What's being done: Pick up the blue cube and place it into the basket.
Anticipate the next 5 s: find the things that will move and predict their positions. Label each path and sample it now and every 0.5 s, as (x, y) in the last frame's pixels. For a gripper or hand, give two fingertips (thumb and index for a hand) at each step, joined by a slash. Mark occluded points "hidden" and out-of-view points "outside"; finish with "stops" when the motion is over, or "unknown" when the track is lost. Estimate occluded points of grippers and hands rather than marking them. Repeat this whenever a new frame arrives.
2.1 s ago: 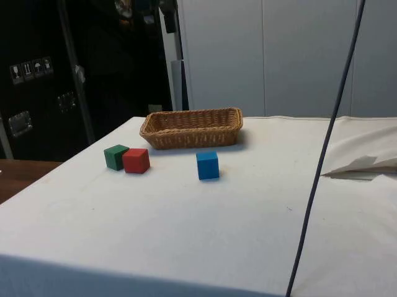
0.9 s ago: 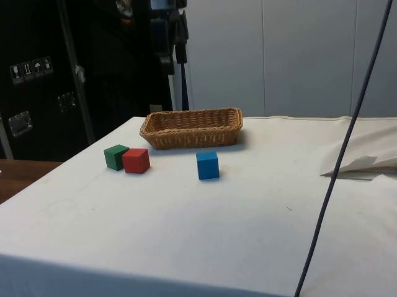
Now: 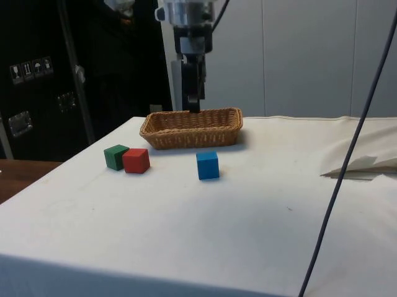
blue cube: (208, 165) (208, 165) (208, 165) (208, 165) (208, 165) (208, 165) (208, 165) (205, 159) (199, 147) (190, 127) (180, 104)
robot gripper: (195, 112)/(200, 98) (201, 133)/(204, 117) (202, 151)/(204, 134) (204, 160)/(206, 142) (206, 162)/(208, 144) (208, 166)/(209, 148) (208, 171)/(209, 156) (205, 166)/(206, 157) (199, 154)/(200, 144) (189, 134)/(191, 125) (179, 110)/(182, 103)

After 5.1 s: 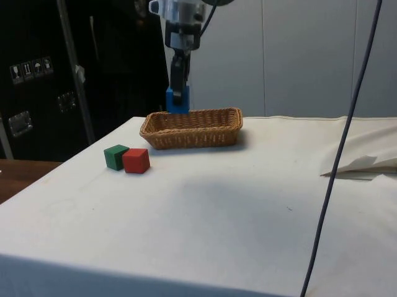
blue cube: (178, 100) (167, 80) (161, 64) (166, 61) (174, 62) (182, 67) (187, 76) (191, 91) (194, 106) (195, 119) (196, 123)
robot gripper: (177, 105)/(180, 99) (166, 85)/(170, 79) (160, 69)/(164, 64) (165, 66)/(169, 62) (172, 67)/(177, 62) (179, 72)/(184, 67) (185, 81)/(190, 77) (189, 96)/(194, 90) (192, 111)/(196, 105) (193, 123)/(198, 117) (192, 127)/(199, 118)
human hand: outside outside outside outside outside (117, 38)/(120, 43) (141, 66)/(147, 73) outside outside (156, 65)/(160, 71) (156, 66)/(160, 72)

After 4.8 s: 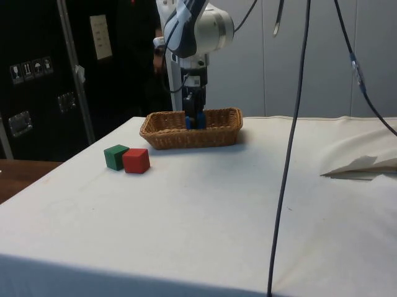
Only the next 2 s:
robot gripper: (193, 127)/(198, 121) (190, 126)/(201, 115) (189, 122)/(199, 111) (182, 105)/(192, 96) (173, 94)/(185, 87)
human hand: (155, 67)/(159, 73) (156, 65)/(161, 71) (139, 53)/(142, 56) (94, 9)/(93, 4) outside

